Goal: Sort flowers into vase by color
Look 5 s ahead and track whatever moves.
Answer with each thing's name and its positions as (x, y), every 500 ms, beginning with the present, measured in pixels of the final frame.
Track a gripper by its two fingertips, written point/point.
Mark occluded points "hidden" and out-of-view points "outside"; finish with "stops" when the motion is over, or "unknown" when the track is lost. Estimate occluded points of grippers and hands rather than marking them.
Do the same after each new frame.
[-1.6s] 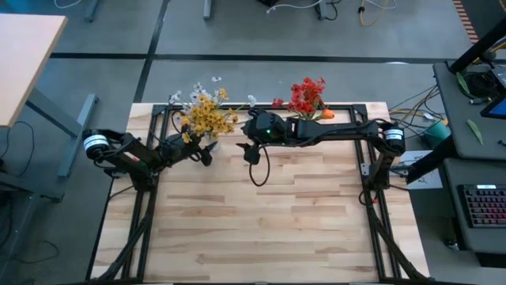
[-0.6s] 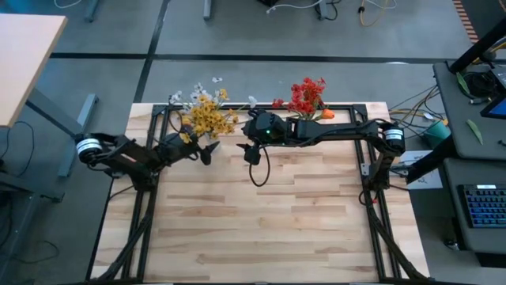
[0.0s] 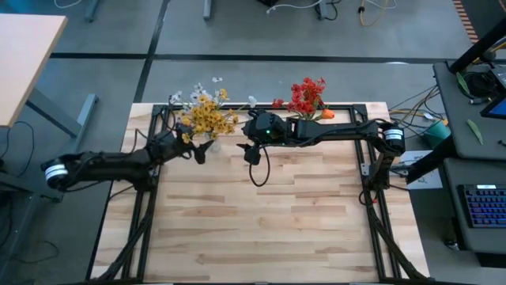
robot's left gripper: (206, 128)/(214, 140) (200, 132)/(208, 144) (194, 125)/(203, 137) (175, 111)/(189, 122) (161, 100)/(178, 106) (157, 81)/(173, 87) (142, 69)/(159, 74) (145, 63)/(162, 71) (159, 47)/(171, 54) (179, 70)/(185, 77) (191, 103)/(193, 106)
robot's right gripper: (237, 144)/(242, 130) (237, 144)/(241, 130) (238, 144)/(242, 130) (237, 146)/(241, 131) (241, 150)/(244, 135) (245, 160)/(247, 144) (248, 164)/(249, 149) (249, 164)/(250, 149) (249, 166)/(250, 151) stops

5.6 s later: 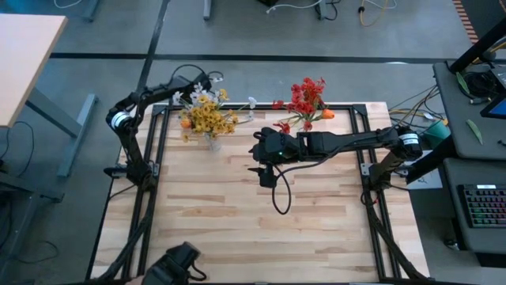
orange tulip: (195, 131) (195, 131) (196, 131) (196, 131) (193, 127) (187, 113) (179, 79) (189, 63) (216, 81) (246, 106) (246, 107)
robot's left gripper: (200, 121)/(201, 124) (204, 119)/(205, 122) (204, 120)/(205, 126) (203, 122)/(203, 124) (198, 115)/(198, 115) (190, 99)/(190, 99) (181, 65)/(181, 65) (187, 55)/(187, 55) (222, 96)/(222, 96) (239, 117)/(239, 117) (240, 120)/(240, 120)
robot's right gripper: (249, 169)/(249, 153) (249, 169)/(249, 153) (248, 168)/(249, 153) (248, 168)/(249, 153) (248, 168)/(249, 153) (248, 168)/(249, 153) (247, 168)/(248, 152) (249, 160)/(248, 143) (249, 123)/(248, 119) (252, 110)/(250, 109) (252, 109)/(250, 109)

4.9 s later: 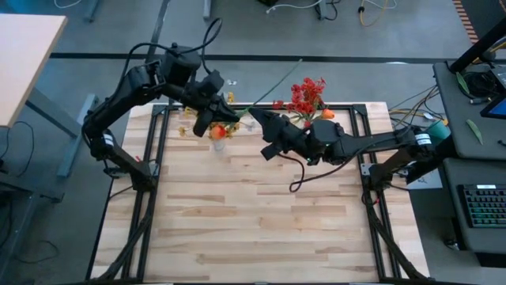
orange tulip: (246, 106) (248, 112) (253, 114) (256, 134) (260, 154) (268, 166) (283, 165) (284, 165) (277, 167) (276, 159) (291, 148)
robot's left gripper: (239, 120)/(239, 120) (241, 121)/(241, 121) (247, 124)/(247, 124) (244, 116)/(241, 126) (229, 102)/(226, 118) (243, 143)/(236, 156) (252, 158)/(249, 169) (273, 166)/(270, 177) (282, 172)/(281, 179) (280, 175)/(280, 175) (279, 175)/(279, 175)
robot's right gripper: (252, 109)/(250, 108) (253, 108)/(251, 108) (253, 108)/(252, 108) (256, 111)/(256, 111) (264, 129)/(264, 129) (267, 176)/(267, 176) (285, 174)/(285, 174) (274, 169)/(274, 169) (267, 167)/(267, 167) (265, 165)/(266, 159) (271, 168)/(273, 159)

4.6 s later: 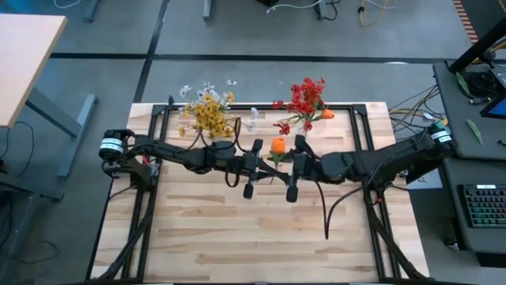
orange tulip: (276, 158) (295, 146) (314, 134) (323, 116) (325, 105) (318, 106) (312, 109) (314, 119) stops
robot's left gripper: (280, 174)/(280, 174) (279, 175)/(279, 175) (280, 166)/(279, 173) (279, 160)/(278, 171) (276, 157)/(275, 167) (276, 158)/(274, 168) (275, 158)/(274, 168) (275, 158)/(274, 168) (275, 157)/(274, 167) (268, 158)/(266, 168) (252, 170)/(250, 181)
robot's right gripper: (265, 168)/(267, 159) (271, 167)/(273, 160) (296, 150)/(296, 150) (320, 116)/(320, 116) (320, 100)/(320, 100) (312, 104)/(312, 104) (310, 104)/(311, 104) (304, 107)/(314, 102) (302, 107)/(317, 98) (305, 110)/(320, 100) (305, 119)/(317, 106)

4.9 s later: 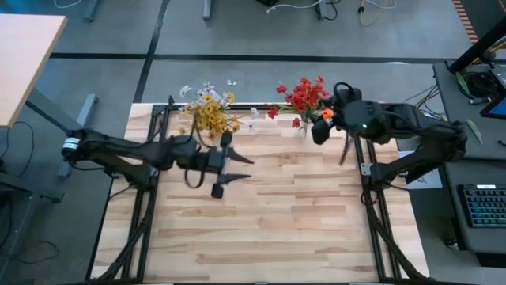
robot's left gripper: (254, 164)/(253, 176) (223, 199)/(222, 206) (220, 220)/(220, 220) (206, 188)/(206, 188) (197, 173)/(197, 173) (193, 175)/(193, 175) (198, 170)/(198, 170) (200, 173)/(200, 173) (203, 174)/(203, 174) stops
robot's right gripper: (307, 113)/(319, 101) (316, 173)/(322, 153) (323, 209)/(325, 189) (314, 211)/(310, 188) (313, 185)/(307, 165) (334, 181)/(328, 162) (323, 189)/(319, 170) (321, 191)/(317, 173) (327, 194)/(320, 177) (330, 199)/(321, 183) (329, 199)/(320, 183)

